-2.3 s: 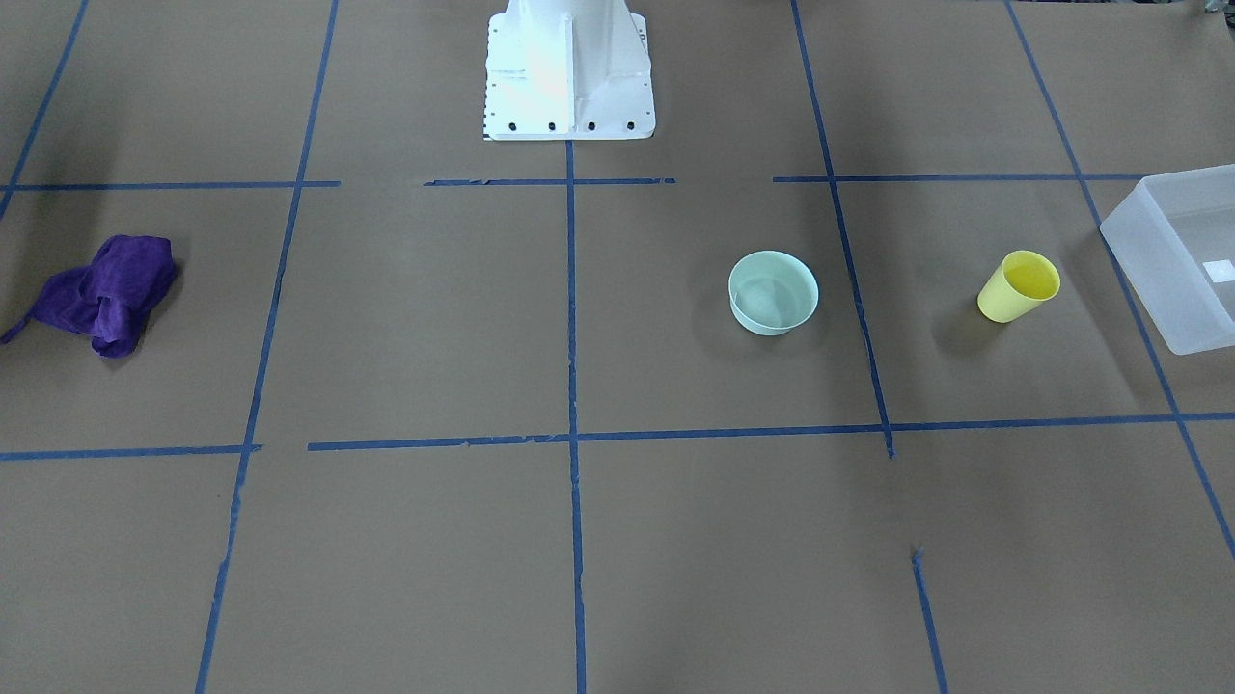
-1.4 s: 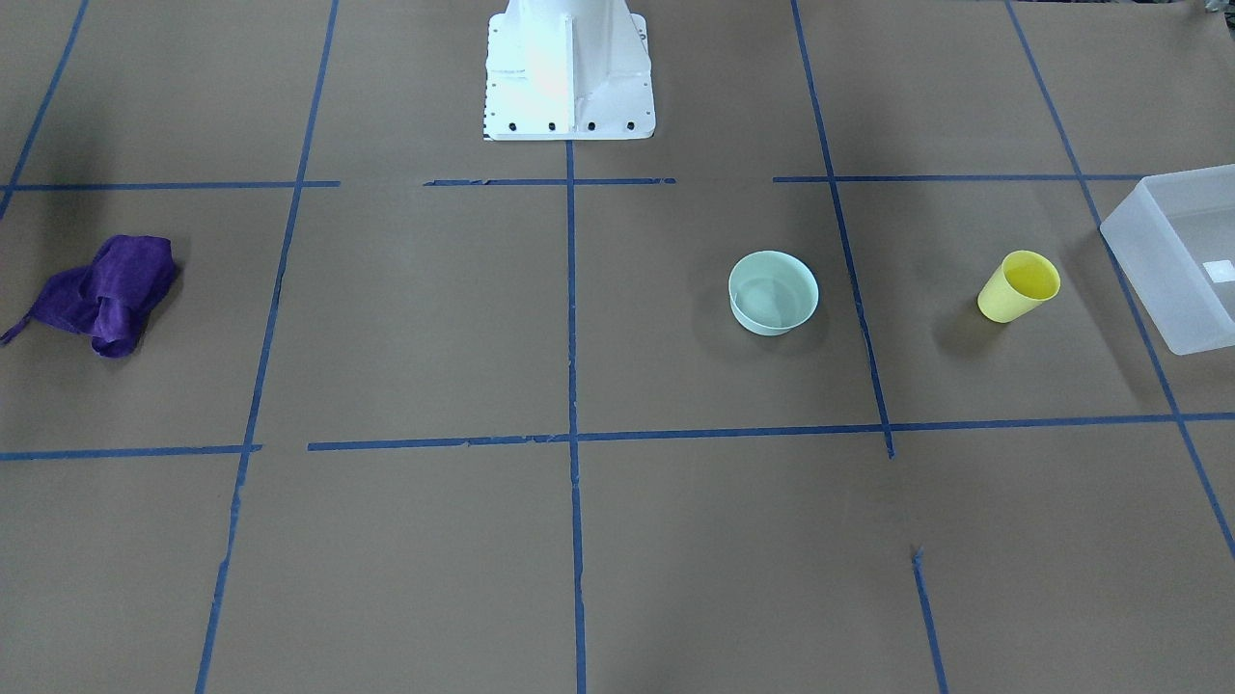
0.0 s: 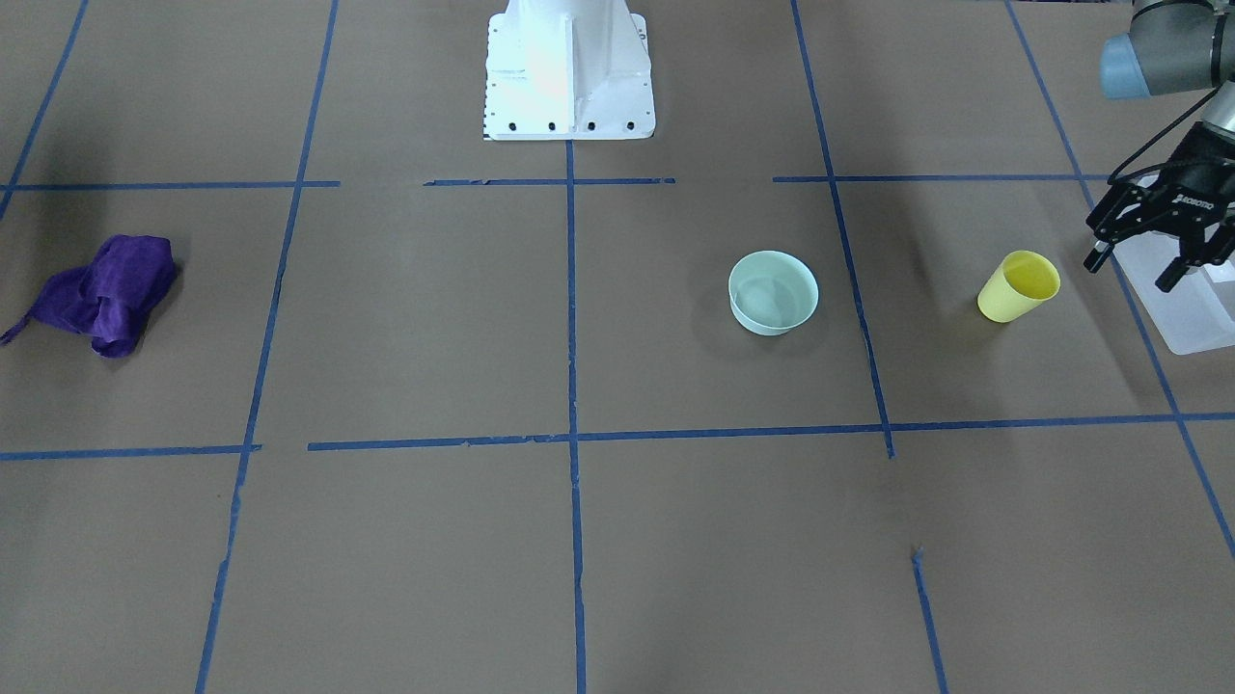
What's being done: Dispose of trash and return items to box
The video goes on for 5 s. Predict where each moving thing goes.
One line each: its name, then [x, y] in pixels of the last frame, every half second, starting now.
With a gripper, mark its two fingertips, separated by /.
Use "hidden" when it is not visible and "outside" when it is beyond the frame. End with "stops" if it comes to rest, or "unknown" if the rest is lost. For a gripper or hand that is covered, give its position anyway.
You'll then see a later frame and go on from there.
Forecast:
yellow cup: [1017, 285] [1017, 285] [1017, 285] [1043, 261] [1131, 233] [1220, 229] hidden [1224, 250] [1226, 270] [1227, 286] [1227, 288]
robot's left gripper: [1159, 290]/[1090, 271] [1072, 286]/[1035, 282] [1059, 290]/[1031, 288] [1049, 264]/[1047, 263] [1162, 237]/[1159, 236] outside outside outside outside/[1227, 246] outside/[1212, 227] outside/[1232, 230]

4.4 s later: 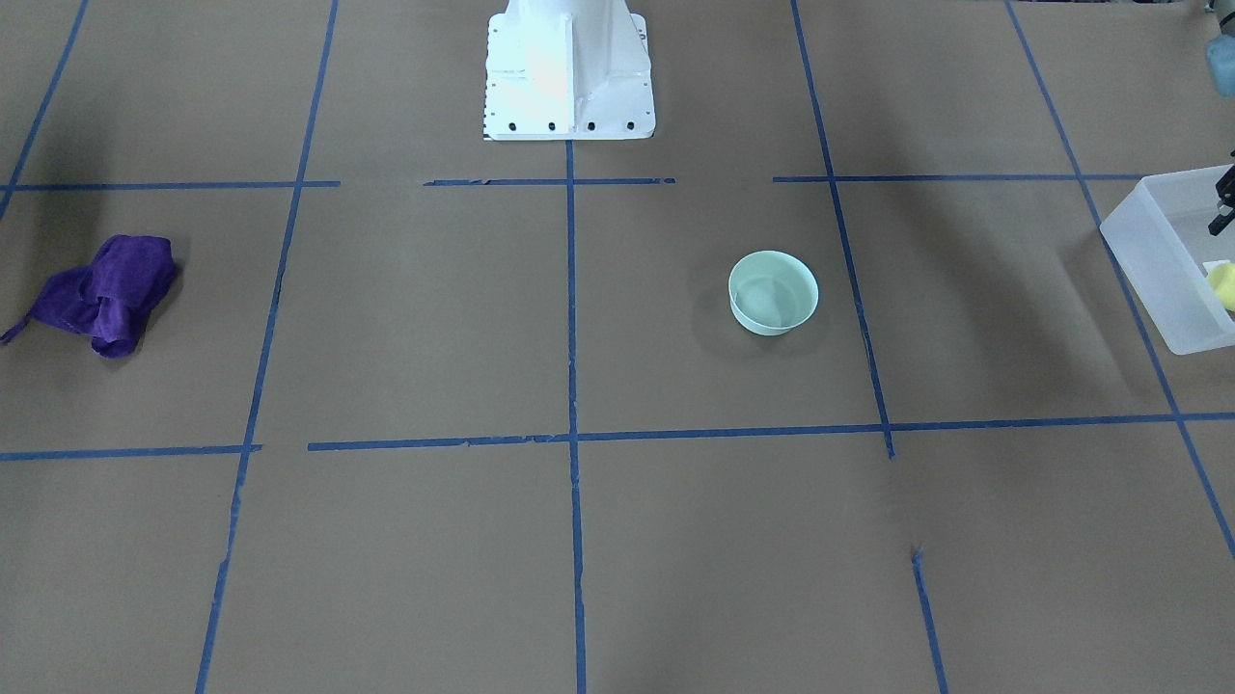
purple cloth: [106, 293] [106, 293] [106, 293] [102, 293] [86, 293] [75, 293] hidden hidden hidden hidden hidden
robot's left gripper: outside/[1214, 236] outside/[1228, 228] outside/[1233, 232] outside outside outside/[1233, 231] outside/[1232, 230] outside/[1232, 229] outside/[1184, 236] [1102, 285]/[1022, 256] [912, 289]/[858, 268]
robot's right gripper: outside outside [110, 312]/[27, 329] [156, 295]/[87, 302] [128, 289]/[105, 292] outside outside outside outside outside outside

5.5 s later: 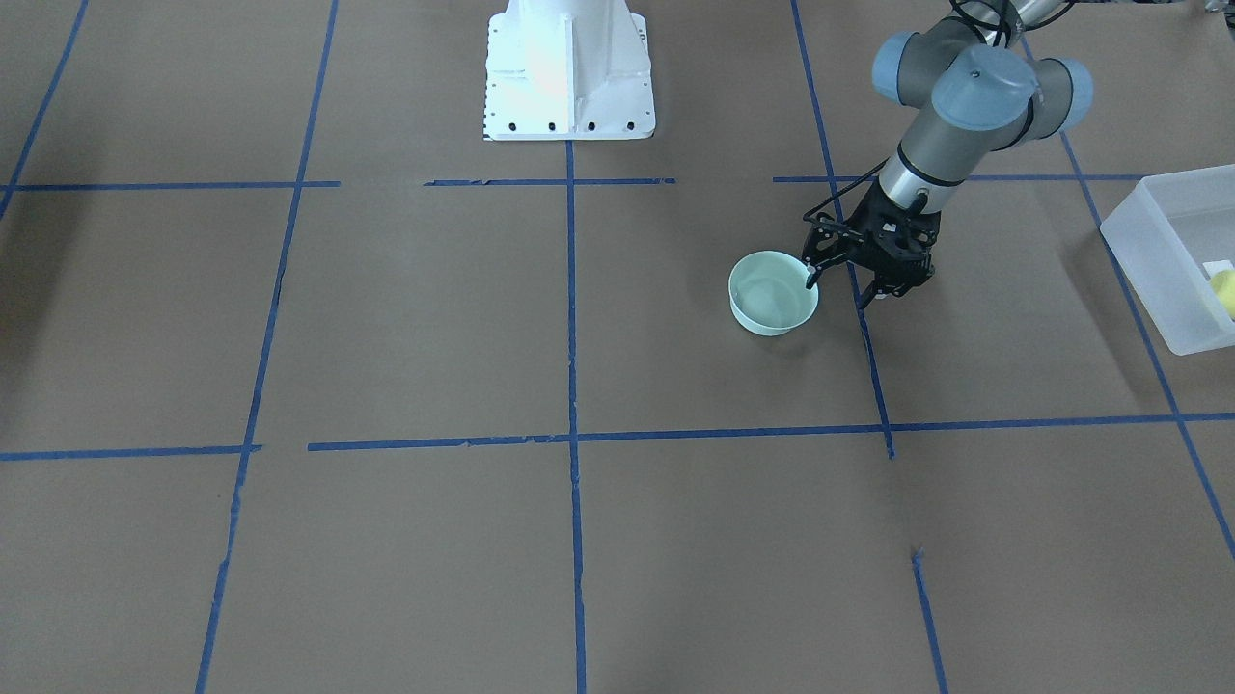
pale green bowl: [772, 293] [772, 293] [874, 296] [986, 298] [1092, 293] [1170, 245] [1226, 214] [1221, 229] [1218, 237] stops
robot's left gripper: [860, 304]/[811, 285] [829, 307]/[800, 296] [815, 300]/[814, 299] [925, 308]/[924, 307] [1202, 309]/[1200, 308] outside outside outside outside outside outside

